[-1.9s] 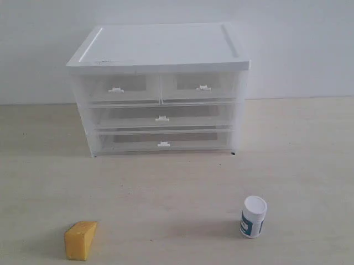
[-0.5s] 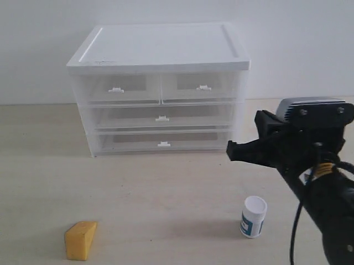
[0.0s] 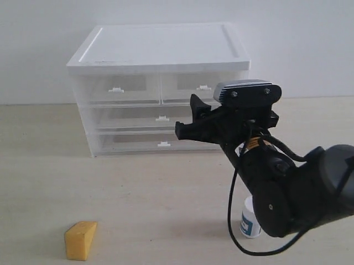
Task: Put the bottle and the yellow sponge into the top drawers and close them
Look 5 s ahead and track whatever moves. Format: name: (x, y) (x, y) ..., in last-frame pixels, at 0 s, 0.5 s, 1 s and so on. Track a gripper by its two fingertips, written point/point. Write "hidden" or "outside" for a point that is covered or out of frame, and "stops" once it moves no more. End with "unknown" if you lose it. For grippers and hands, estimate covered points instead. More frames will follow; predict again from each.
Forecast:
small clear plastic drawer: (199, 86) (199, 86) (199, 86) (199, 86) (200, 86) (204, 92) (208, 103) (210, 111) (210, 114) stops
robot's right gripper: (193, 99)/(222, 96) (184, 96)/(213, 94) (183, 86)/(212, 85) (185, 90)/(213, 88) (197, 89)/(211, 89) (202, 99)/(217, 98) (200, 120)/(217, 120) (200, 139)/(217, 138) (192, 146)/(238, 145) (181, 187)/(223, 173) (160, 229)/(160, 229)

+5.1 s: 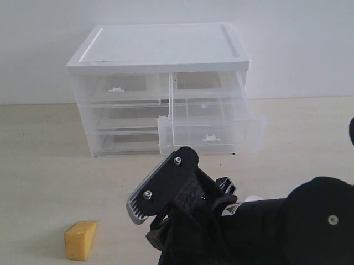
white bottle with teal label: (253, 217) hidden (253, 217) (253, 217) (253, 217) (246, 192) (237, 145) (227, 98) (215, 85) (205, 91) (198, 100)
robot's right gripper: (153, 235)/(153, 235) (226, 233)/(226, 233) (260, 213)/(277, 192) (236, 225)/(265, 196) (236, 226)/(257, 206) (248, 217)/(261, 203) (252, 195)/(265, 179) (231, 96)/(245, 78) (215, 69)/(223, 54) (204, 94)/(209, 83) (197, 103)/(203, 92)

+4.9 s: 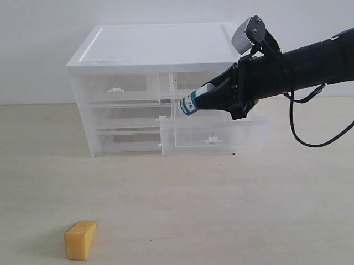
white bottle with teal label: (198, 99) (200, 105) (198, 114) (197, 123) (202, 126) (206, 129) (207, 129) (207, 129) (207, 129) (207, 129) (203, 113)
small clear plastic drawer: (212, 115) (212, 115) (212, 115) (212, 115) (212, 115) (212, 115) (212, 115) (212, 115) (212, 115) (212, 115) (205, 106)
robot's right gripper: (197, 103)/(203, 92) (197, 102)/(210, 86) (206, 75)/(223, 60) (187, 94)/(196, 80) (179, 93)/(179, 93) (181, 101)/(182, 101) (188, 87)/(188, 87) (216, 106)/(216, 105) (230, 150)/(230, 150) (218, 152)/(218, 152) (206, 132)/(206, 132)

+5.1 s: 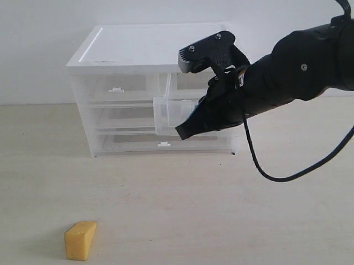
white bottle with teal label: (202, 110) (202, 97) (201, 87) (200, 83) stops
small clear plastic drawer: (204, 104) (202, 96) (200, 89) (199, 86) stops
robot's right gripper: (201, 119)/(201, 119) (206, 91)/(206, 91) (199, 85)/(199, 85) (198, 84)/(199, 84) (276, 122)/(276, 122) outside outside outside outside outside outside

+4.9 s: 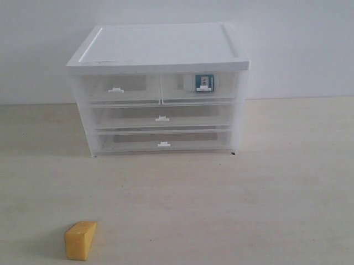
robot's left gripper: outside outside outside outside outside outside (25, 83)/(28, 83) (78, 95)/(81, 95) (107, 101)/(109, 101) (104, 104)/(137, 106) (96, 96)/(136, 96)

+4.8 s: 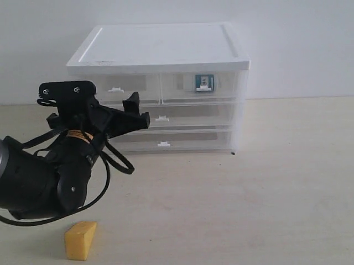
small clear plastic drawer: (119, 88) (119, 88) (119, 88) (119, 88) (119, 88) (113, 94) (108, 103) (107, 110) (104, 114) stops
robot's left gripper: (95, 98)/(136, 97) (102, 104)/(134, 104) (104, 93)/(134, 92) (94, 85)/(124, 83) (108, 85)/(123, 84) (102, 94)/(119, 94) (99, 112)/(117, 113) (99, 123)/(118, 124) (91, 126)/(118, 127) (77, 159)/(122, 165) (77, 207)/(118, 231)

